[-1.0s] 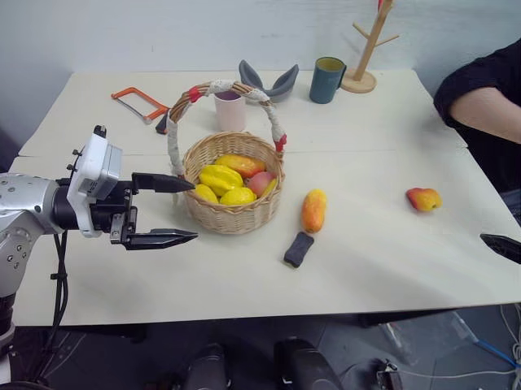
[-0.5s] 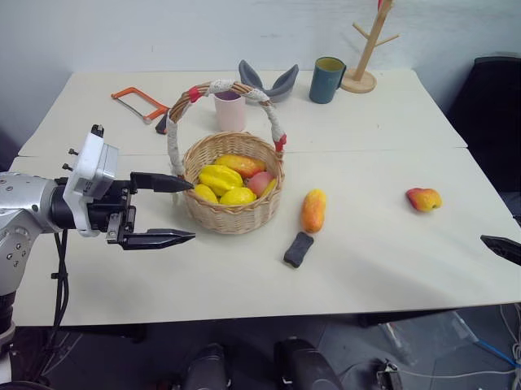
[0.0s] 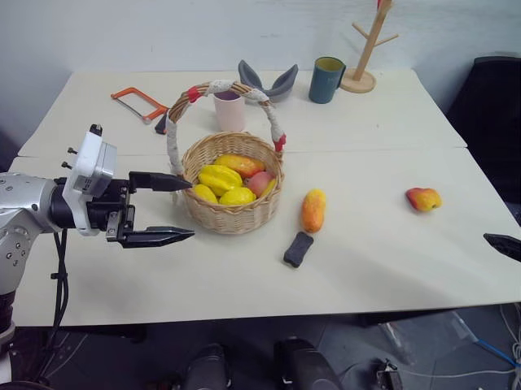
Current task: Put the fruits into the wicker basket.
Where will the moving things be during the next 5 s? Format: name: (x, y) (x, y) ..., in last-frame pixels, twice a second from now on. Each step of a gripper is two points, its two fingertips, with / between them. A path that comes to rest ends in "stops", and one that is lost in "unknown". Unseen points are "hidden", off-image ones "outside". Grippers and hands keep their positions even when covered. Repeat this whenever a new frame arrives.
dark grey eraser: (299, 249) (296, 249) (296, 249) (289, 249) (296, 220) (457, 232) (465, 259) hidden hidden (471, 261) hidden
long orange-yellow mango: (313, 210) (310, 210) (310, 210) (323, 203) (326, 206) (326, 206) (328, 207) (329, 208) (326, 206) (294, 188) (243, 170)
small red-yellow fruit: (424, 199) hidden (422, 195) (414, 193) hidden (421, 195) (422, 196) (425, 197) (424, 196) (423, 196) hidden
wicker basket: (230, 169) (225, 168) (225, 168) (218, 169) (227, 168) (225, 168) (225, 168) (227, 167) (227, 167) (220, 167) (214, 168)
left gripper: (193, 185)/(195, 232) (200, 203)/(199, 252) (203, 210)/(203, 262) (202, 205)/(204, 256) (227, 188)/(228, 244) (243, 180)/(240, 233) (240, 176)/(239, 228) (234, 173)/(234, 224) (230, 169)/(232, 220) (200, 168)/(208, 216) (164, 168)/(178, 211)
right gripper: (483, 235)/(504, 237) (343, 244)/(337, 197) (304, 263)/(286, 228) (287, 263)/(277, 245) (291, 227)/(285, 214) (445, 231)/(445, 217) (453, 257)/(456, 244) (369, 214)/(391, 200) (314, 211)/(339, 194) (284, 204)/(303, 184) (237, 188)/(254, 163)

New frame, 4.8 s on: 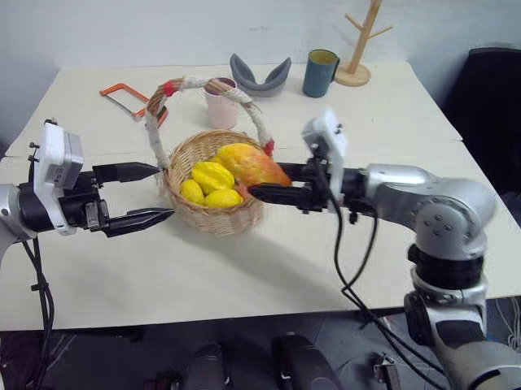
long orange-yellow mango: (253, 167) (228, 175) (220, 180) (220, 180) (220, 180) (218, 180) (221, 180) (218, 180) (216, 180) (216, 179) (275, 154)
small red-yellow fruit: hidden (417, 193) (418, 193) (417, 192) (416, 192) (392, 204) (252, 168) (218, 179) (210, 197) (212, 195) (268, 169)
wicker basket: (214, 168) (214, 168) (216, 168) (215, 169) (215, 169) (212, 169) (217, 168) (212, 168) (208, 169) (209, 168) (273, 142)
left gripper: (160, 170)/(175, 211) (169, 166)/(184, 210) (206, 163)/(214, 212) (244, 167)/(244, 221) (245, 168)/(247, 224) (214, 167)/(223, 216) (158, 171)/(172, 213) (164, 164)/(178, 209) (177, 152)/(190, 197) (183, 150)/(196, 195) (191, 146)/(202, 190)
right gripper: (247, 190)/(262, 166) (221, 184)/(241, 159) (295, 184)/(319, 161) (389, 192)/(415, 174) (407, 195)/(429, 180) (375, 209)/(393, 196) (235, 180)/(251, 159) (186, 180)/(212, 157) (261, 167)/(286, 145) (253, 154)/(267, 143) (317, 133)/(325, 125)

